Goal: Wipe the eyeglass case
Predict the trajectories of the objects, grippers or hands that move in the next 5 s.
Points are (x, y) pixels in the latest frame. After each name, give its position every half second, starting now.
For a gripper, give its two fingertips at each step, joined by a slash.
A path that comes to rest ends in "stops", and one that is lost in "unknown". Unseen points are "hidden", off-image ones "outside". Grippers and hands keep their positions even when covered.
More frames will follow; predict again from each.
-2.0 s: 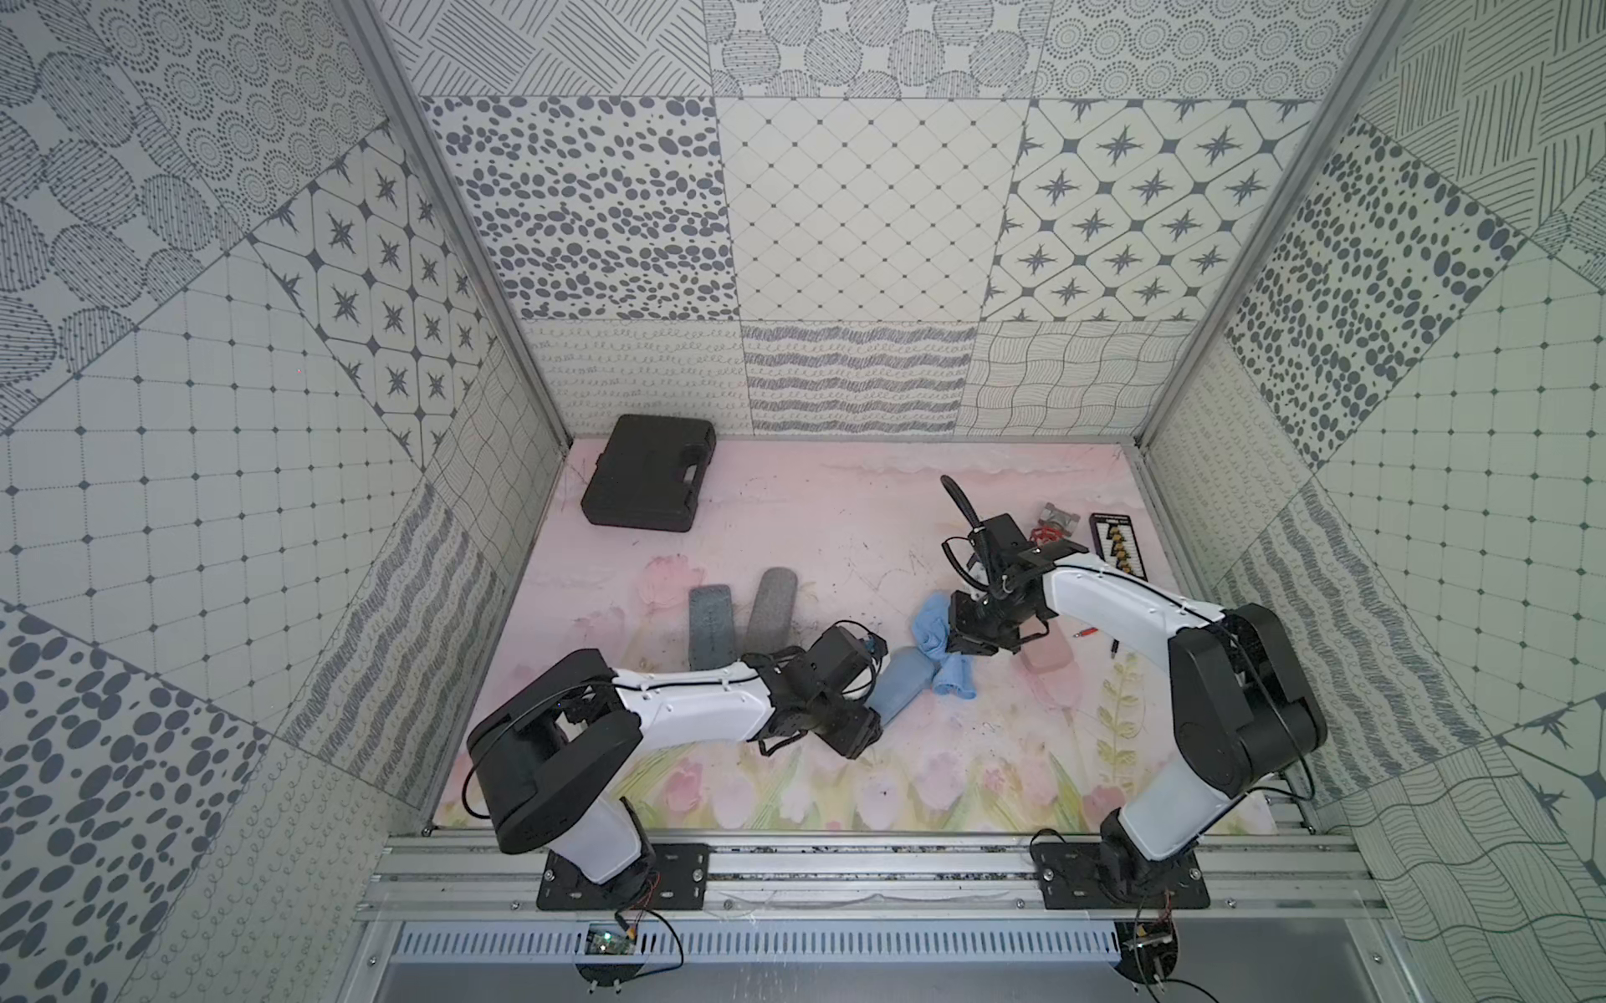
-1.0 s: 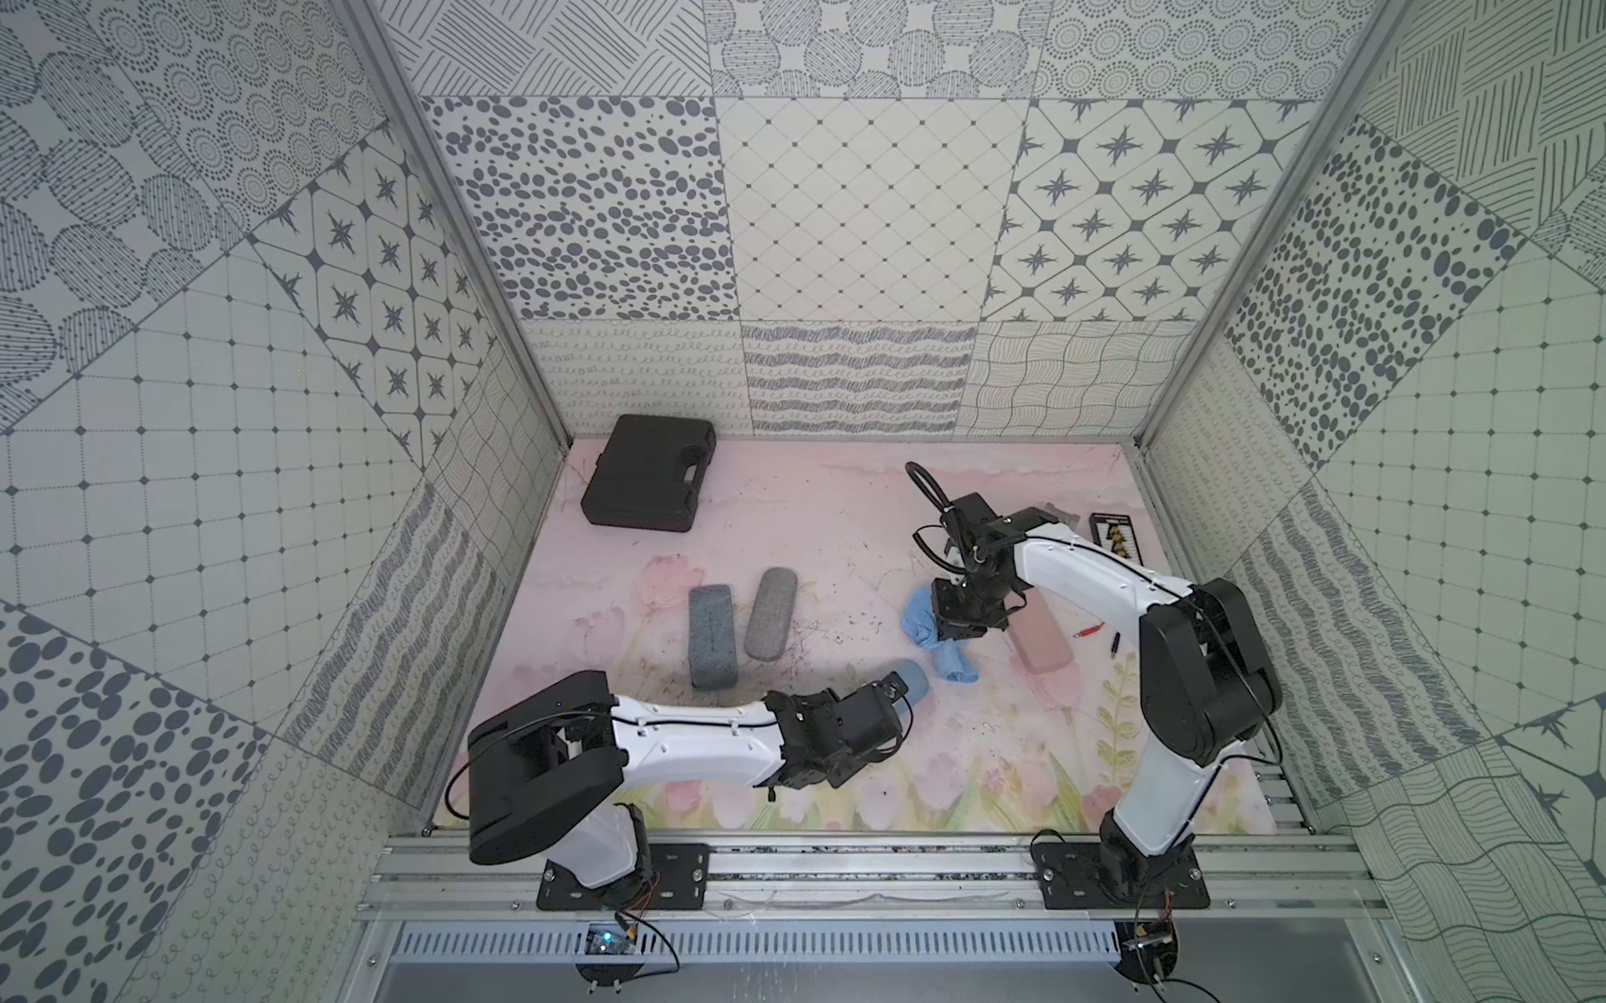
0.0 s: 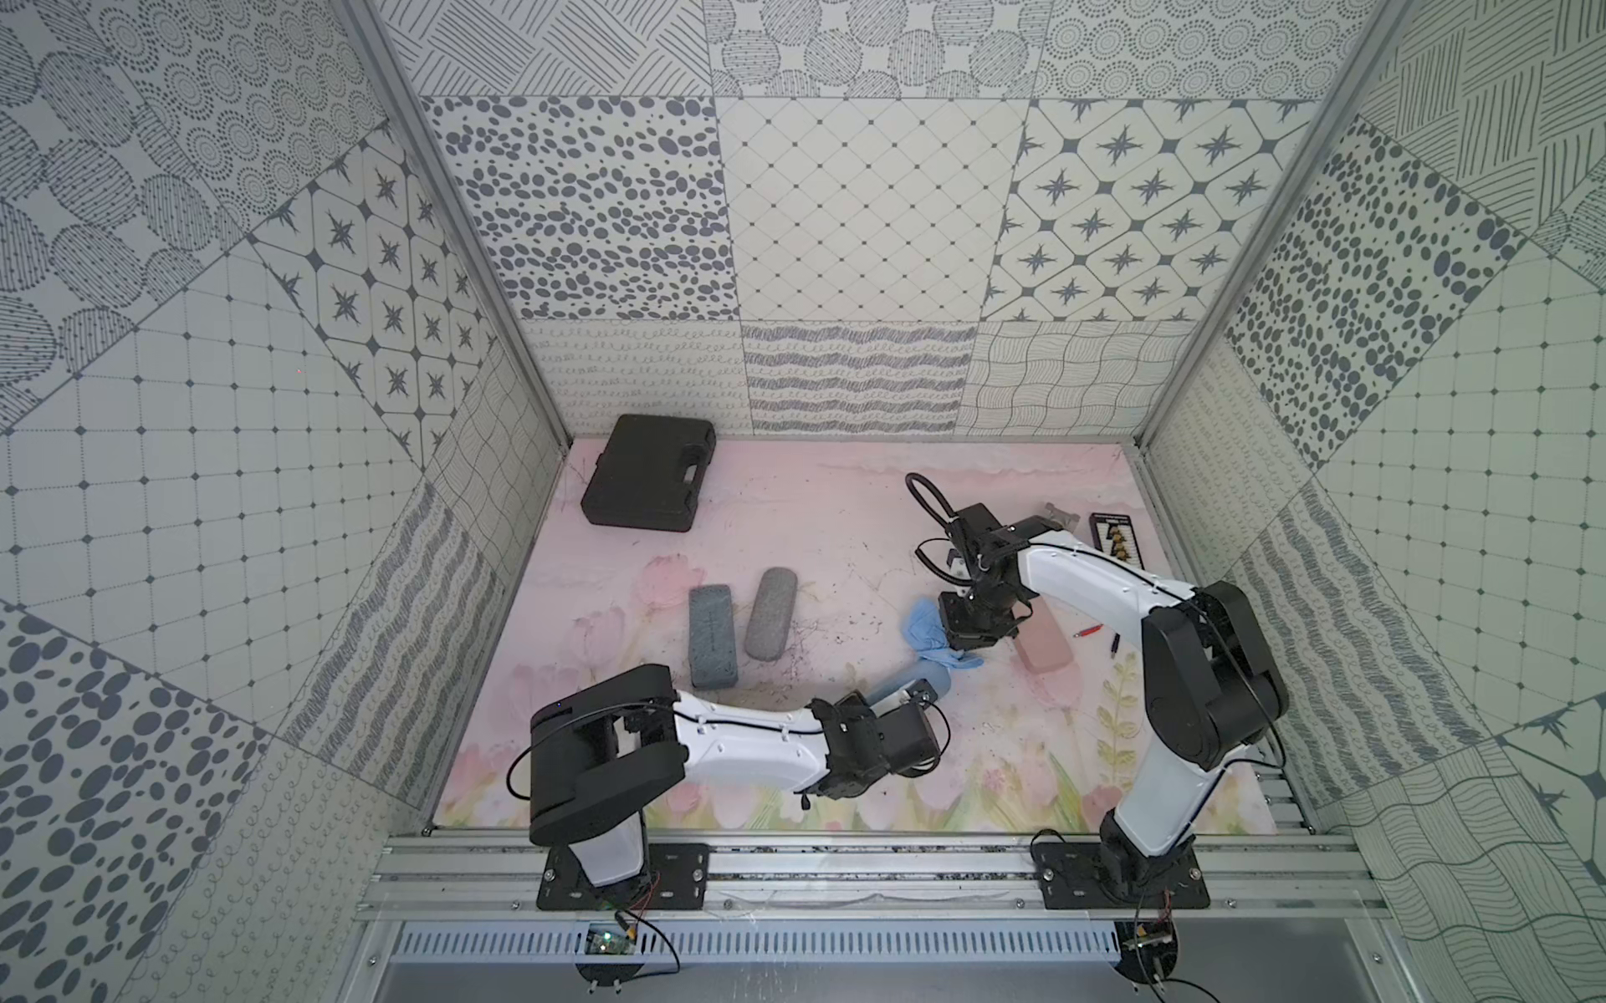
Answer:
blue cloth: (939, 634) (936, 639) (949, 649) (923, 683) (913, 667) (949, 635) (966, 639) (939, 657) (904, 665) (914, 655) (940, 646)
robot's left gripper: (854, 706)/(876, 740) (855, 704)/(882, 731) (860, 704)/(891, 726) (861, 700)/(893, 717) (869, 702)/(900, 717) (871, 711)/(901, 723) (874, 722)/(898, 720) (872, 720)/(890, 711) stops
robot's right gripper: (950, 649)/(956, 649) (936, 644)/(941, 644) (957, 658)/(963, 659) (899, 719)/(905, 720) (913, 629)/(918, 631) (966, 631)/(972, 631) (975, 640)/(980, 639) (937, 666)/(943, 667) (895, 708)/(900, 709) (938, 612)/(941, 615) (935, 643)/(941, 644)

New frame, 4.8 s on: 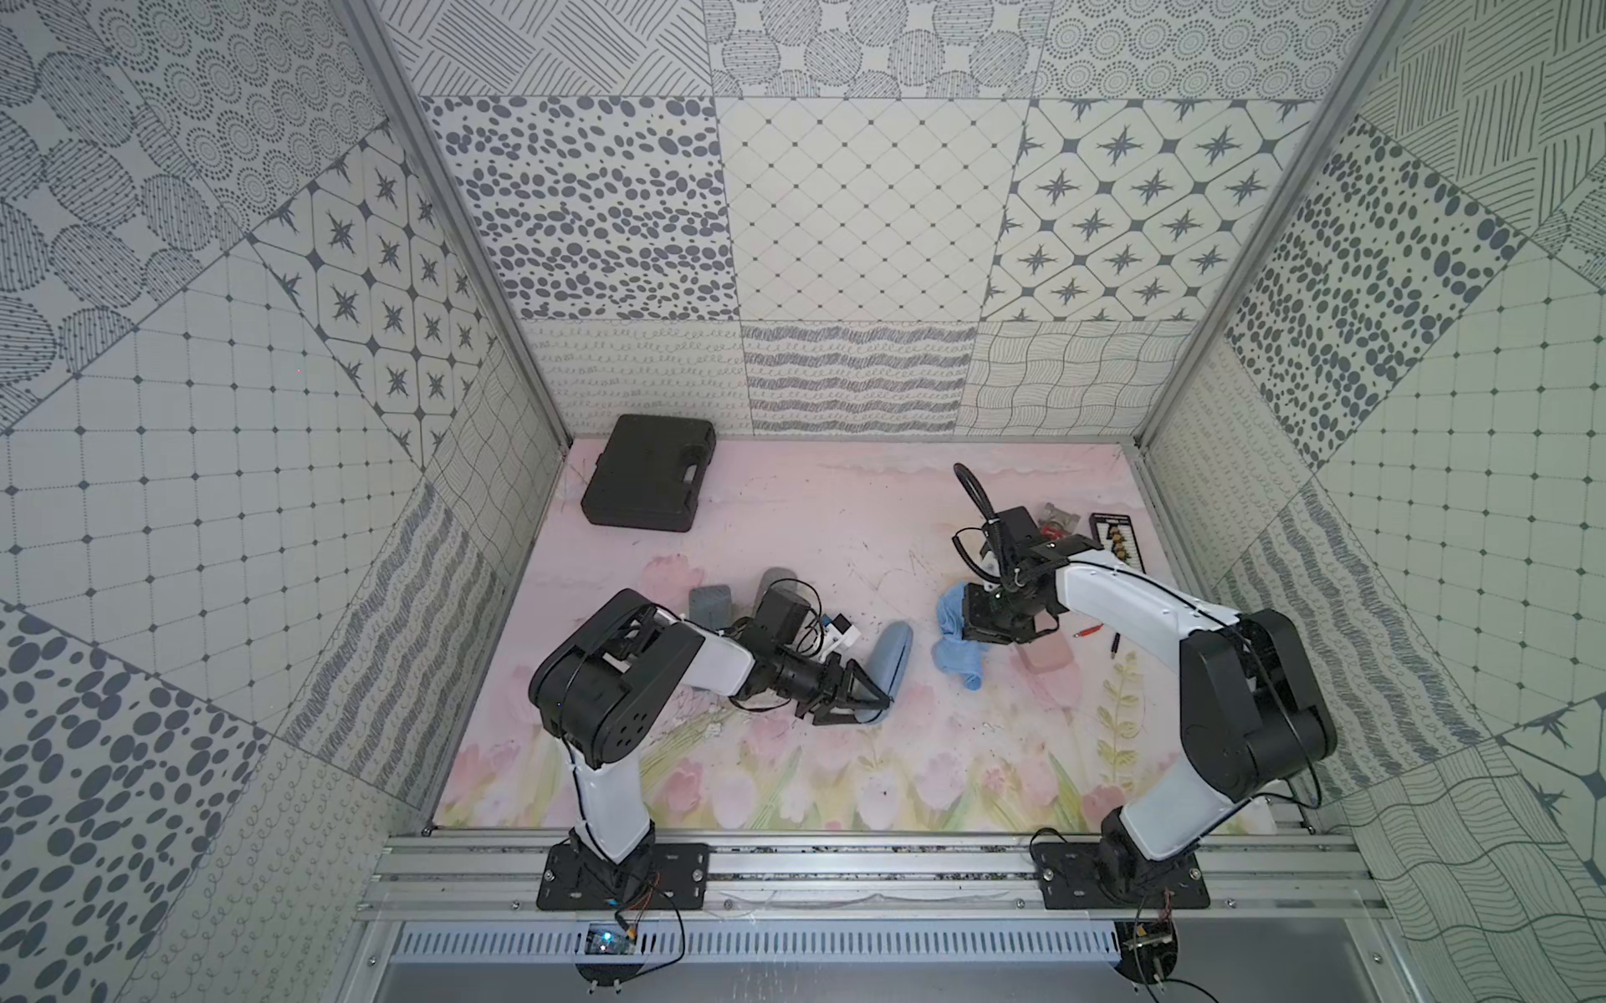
blue cloth: (961, 634) (908, 664) (892, 632) (953, 616) (933, 660) (908, 667) (898, 654) (897, 651) (900, 650) (905, 643) (921, 632)
robot's right gripper: (963, 635)/(969, 636) (910, 669)/(915, 669) (888, 706)/(893, 706) (962, 622)/(967, 624) (930, 660)/(935, 659) (898, 715)/(903, 714) (911, 642)/(917, 642) (934, 635)/(939, 636) (897, 656)/(903, 655) (946, 625)/(952, 626) (904, 668)/(910, 668)

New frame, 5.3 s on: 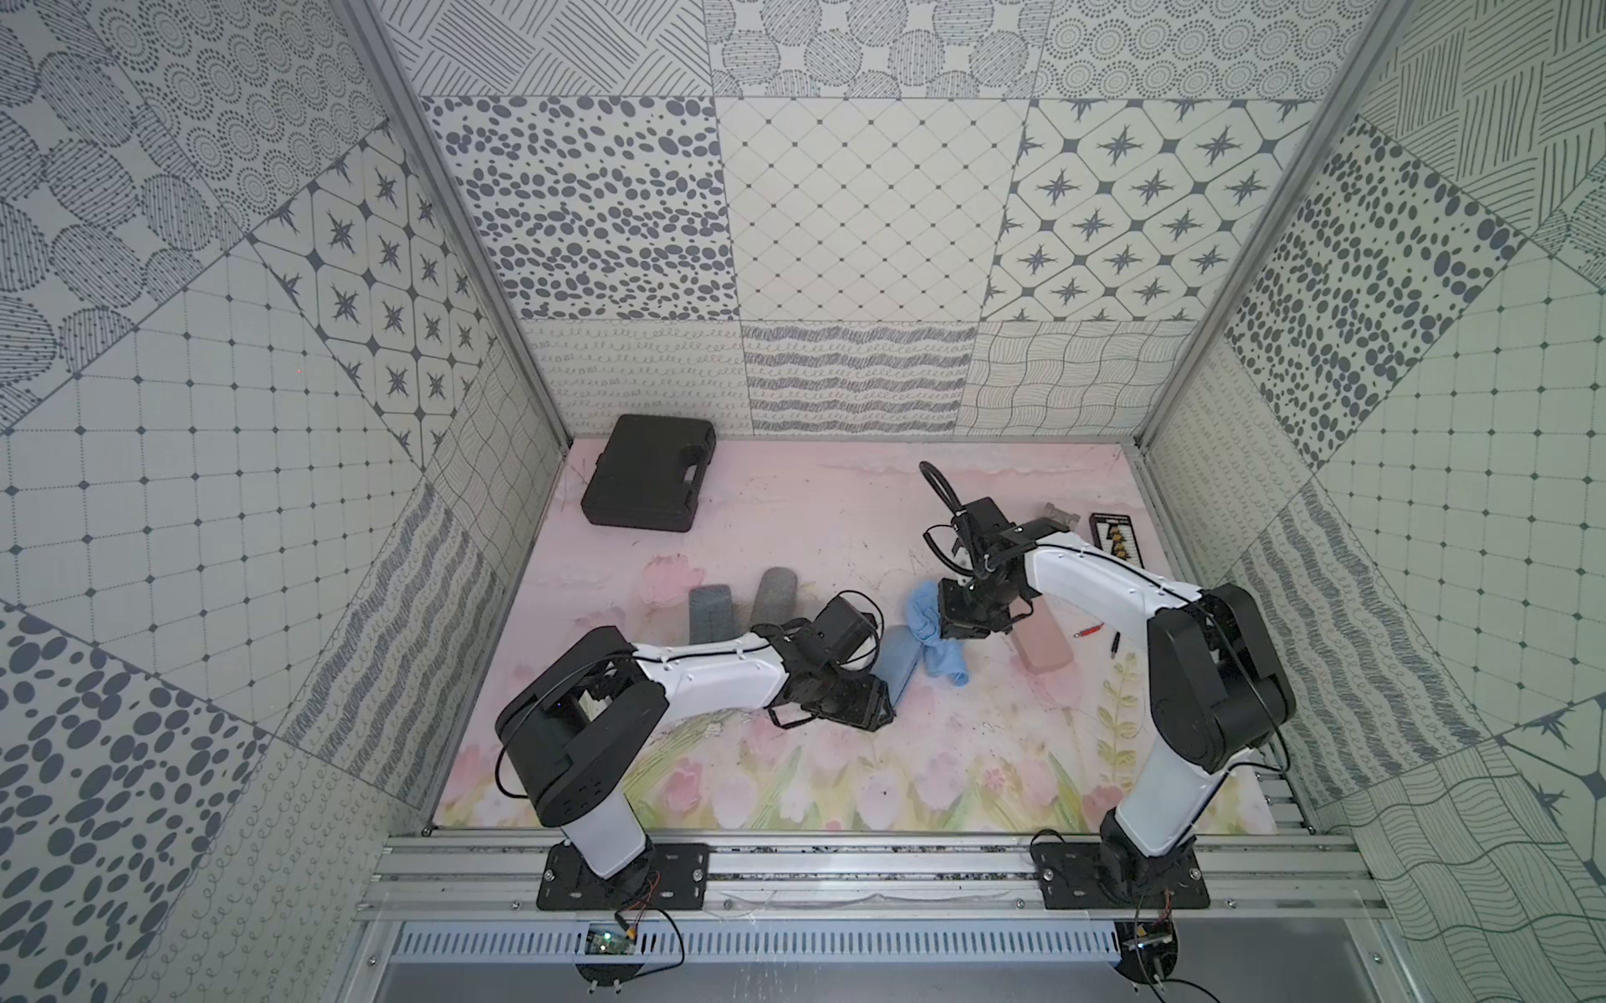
blue cloth: (936, 629) (986, 611) (1020, 608) (1027, 613) (1027, 614) (1005, 618) (966, 626) (926, 634) (939, 629) stops
light blue eyeglass case: (893, 672) (922, 659) (952, 644) (971, 637) (982, 634) (983, 634) (981, 634) (979, 634) (979, 634) (993, 632) (994, 632)
gray rounded eyeglass case: (770, 612) (770, 612) (770, 612) (770, 612) (770, 612) (771, 612) (772, 613) (773, 614) (770, 614) (794, 636) (847, 695)
robot's left gripper: (858, 710)/(890, 718) (884, 691)/(919, 697) (927, 685)/(964, 685) (956, 670)/(994, 665) (950, 670)/(998, 662) (893, 632)/(957, 634) (798, 606)/(853, 612) (749, 603)/(803, 606) (750, 618)/(793, 620) (778, 636)/(814, 641) (836, 697)/(870, 716)
robot's right gripper: (940, 635)/(946, 636) (999, 605)/(1005, 606) (1029, 610)/(1035, 611) (1033, 621)/(1039, 623) (1034, 620)/(1040, 622) (1004, 618)/(1010, 620) (928, 631)/(934, 631) (930, 636)/(936, 636) (947, 631)/(952, 631) (964, 631)/(969, 632) (948, 637)/(954, 637)

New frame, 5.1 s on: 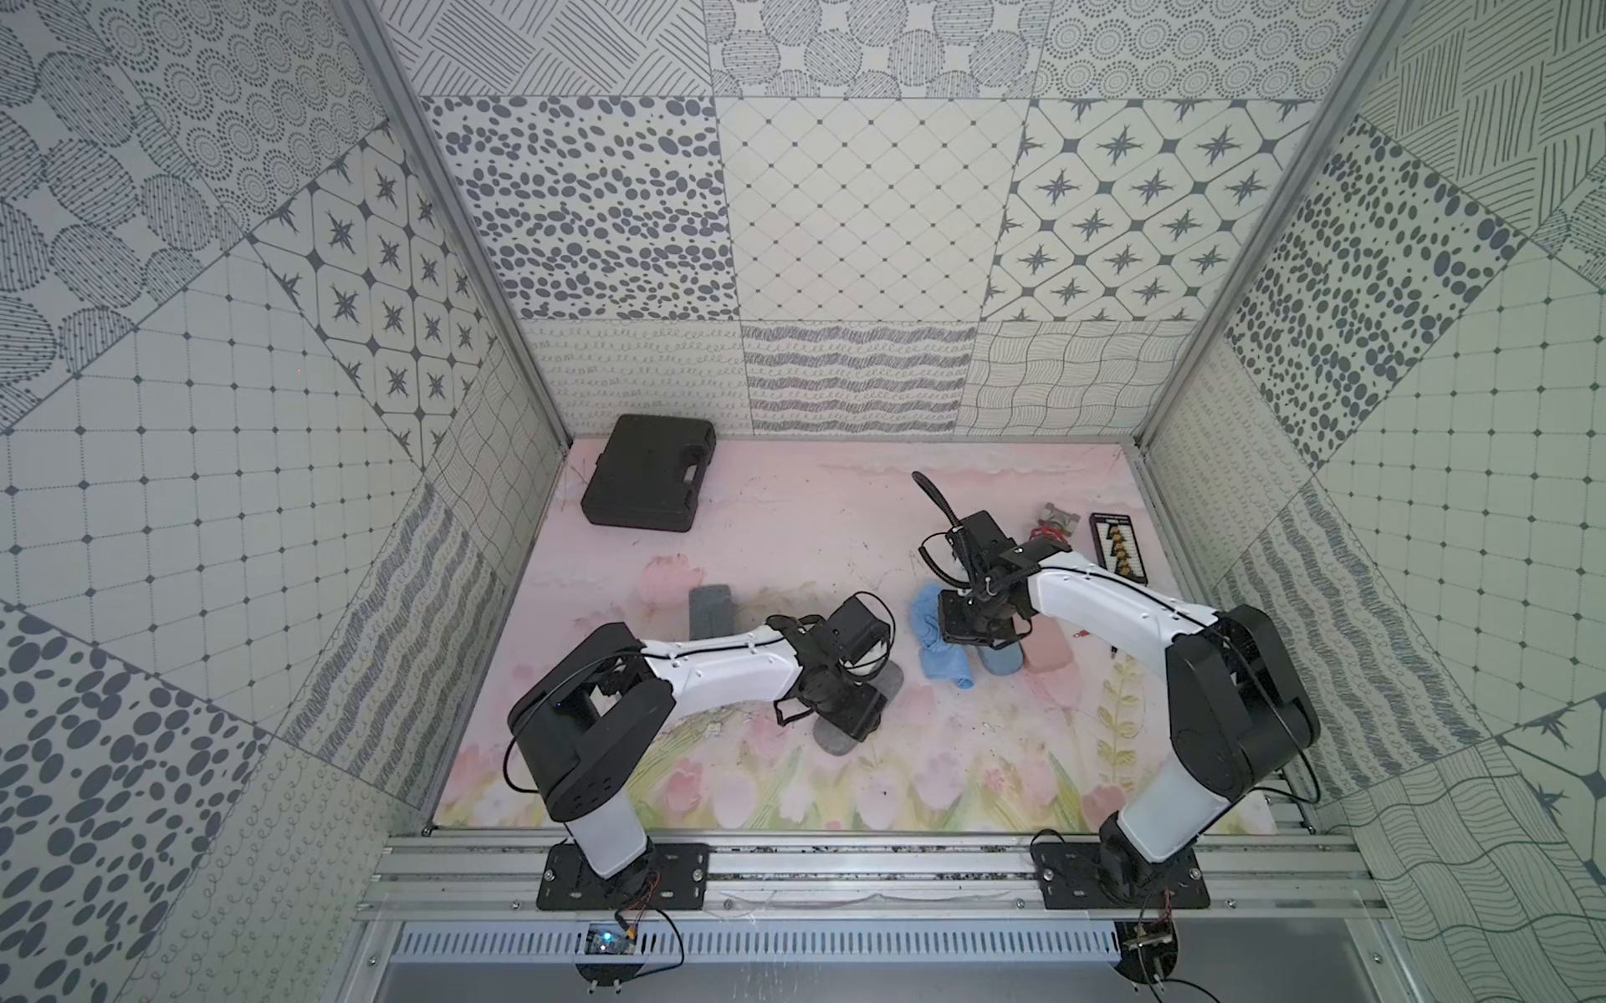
blue cloth: (941, 634) (918, 637) (883, 710) (913, 672) (885, 702) (894, 659) (936, 658) (902, 665) (868, 672) (831, 672) (835, 685)
robot's left gripper: (841, 703)/(876, 726) (820, 723)/(861, 752) (824, 727)/(855, 752) (826, 726)/(857, 751) (822, 727)/(853, 754) (825, 726)/(855, 755) (827, 727)/(857, 759) stops
robot's right gripper: (947, 638)/(952, 638) (926, 642)/(932, 642) (882, 711)/(887, 712) (940, 662)/(946, 661) (912, 710)/(917, 712) (876, 684)/(882, 685) (938, 647)/(944, 647) (910, 691)/(916, 692) (878, 681)/(884, 681) (894, 632)/(900, 630) (855, 696)/(860, 696)

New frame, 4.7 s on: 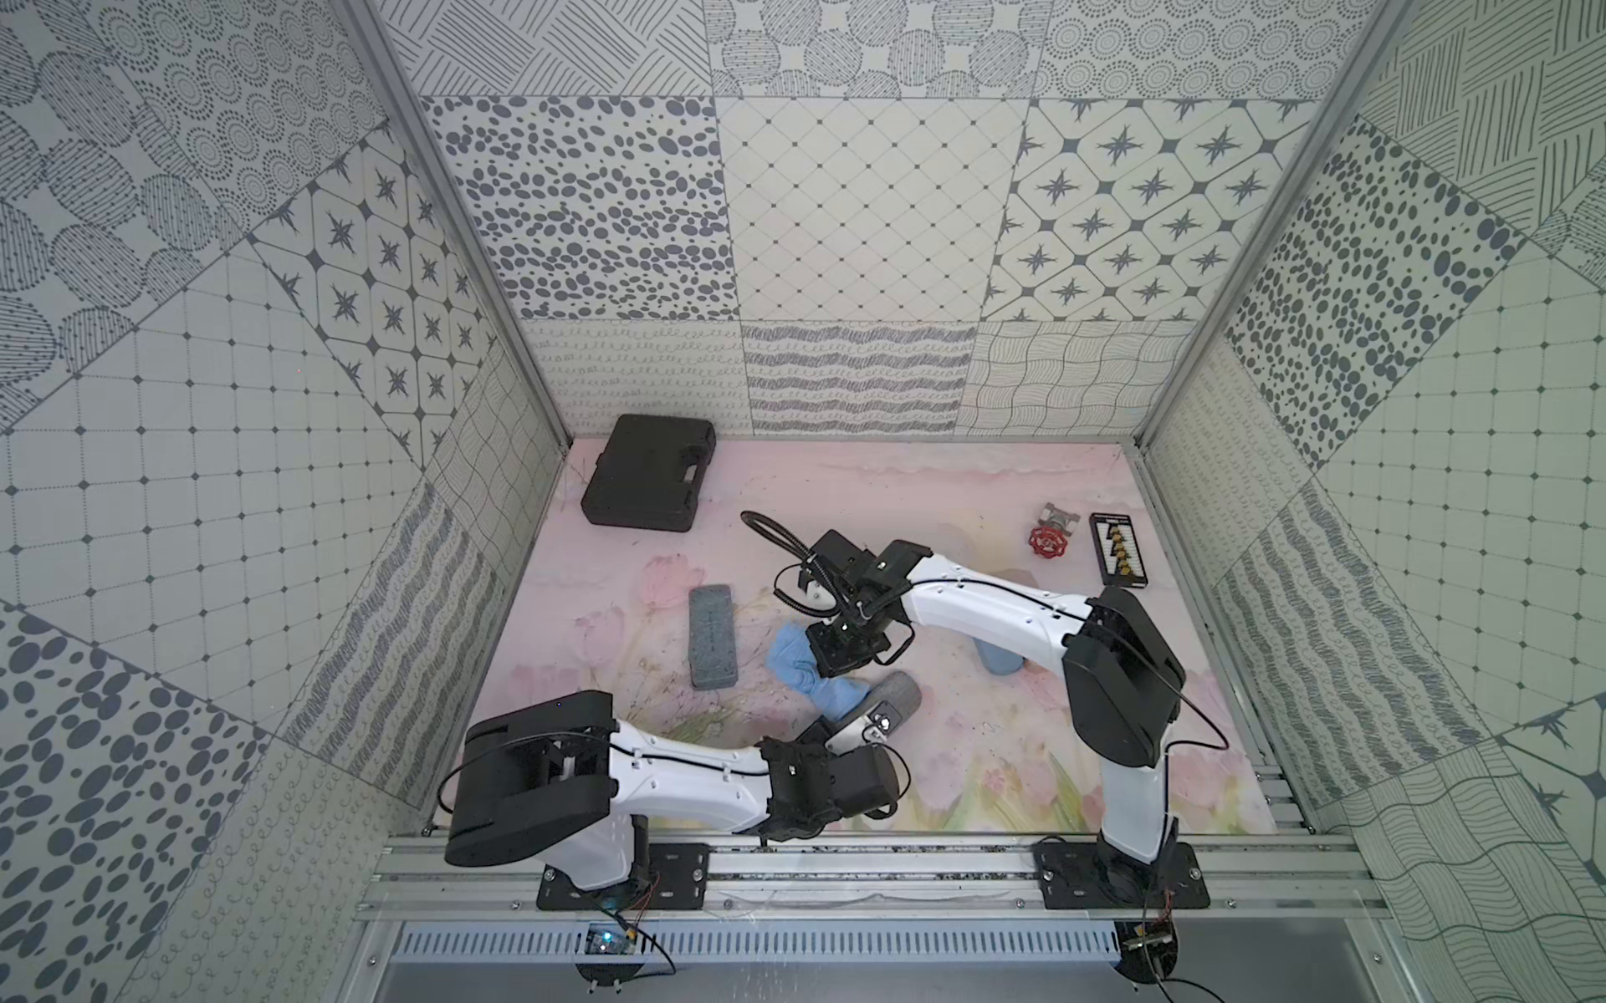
blue cloth: (813, 672) (881, 661) (925, 661) (924, 680) (911, 687) (899, 684) (894, 663) (911, 640) (929, 659) (917, 666) (866, 628)
robot's left gripper: (832, 727)/(860, 760) (842, 732)/(872, 762) (833, 725)/(867, 749) (838, 722)/(874, 743) (841, 721)/(877, 740) (841, 717)/(877, 735) (840, 718)/(876, 736) (841, 721)/(876, 739) (840, 724)/(876, 742) (847, 743)/(893, 763) (861, 754)/(905, 774)
robot's right gripper: (822, 670)/(828, 668) (919, 669)/(924, 669) (903, 657)/(908, 655) (938, 680)/(944, 679) (887, 732)/(892, 732) (882, 652)/(887, 654) (920, 659)/(926, 659) (885, 682)/(891, 682) (940, 650)/(946, 650) (902, 671)/(908, 671) (868, 636)/(873, 635)

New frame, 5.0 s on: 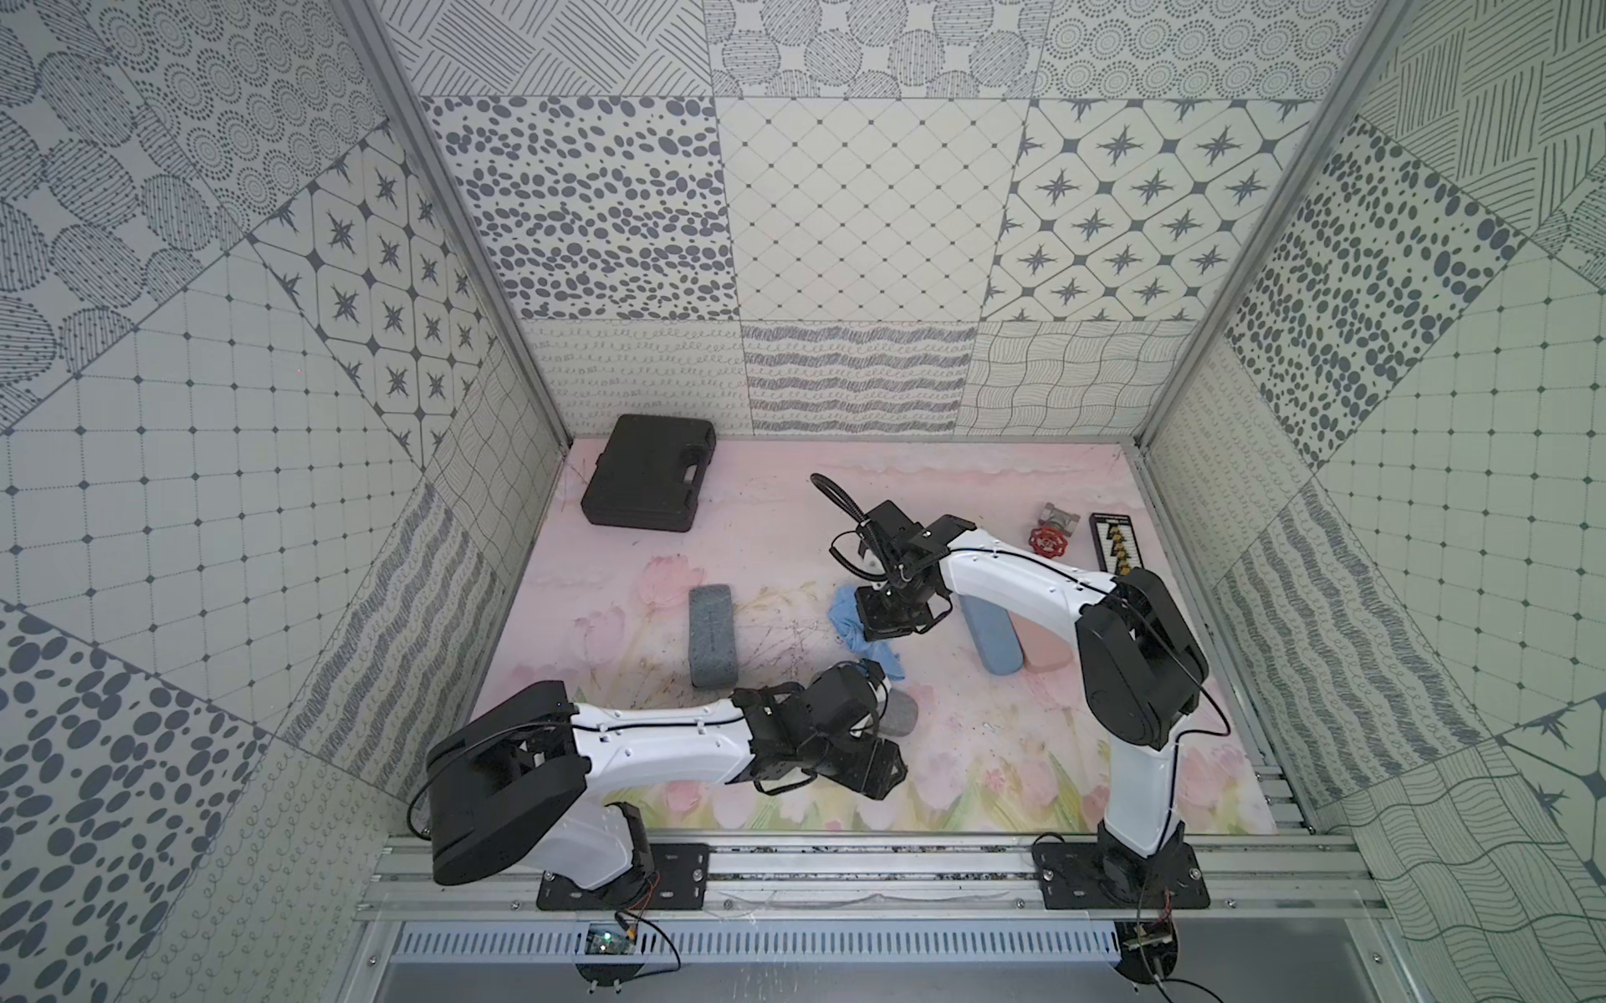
blue cloth: (863, 629) (911, 607) (949, 707) (921, 685) (919, 668) (916, 652) (916, 649) (916, 649) (918, 649) (908, 652) (896, 655)
robot's left gripper: (860, 755)/(904, 774) (844, 694)/(890, 723) (815, 670)/(862, 689) (803, 698)/(849, 706) (796, 715)/(840, 716) (803, 680)/(849, 693) (803, 683)/(849, 701) (803, 702)/(850, 718) (813, 717)/(861, 739) (827, 714)/(862, 740) (833, 713)/(864, 738)
robot's right gripper: (867, 636)/(873, 635) (915, 615)/(920, 614) (949, 714)/(955, 716) (916, 691)/(921, 692) (909, 658)/(915, 659) (915, 653)/(921, 654) (915, 657)/(920, 658) (914, 656)/(920, 657) (918, 652)/(924, 653) (932, 622)/(938, 622) (884, 699)/(890, 700)

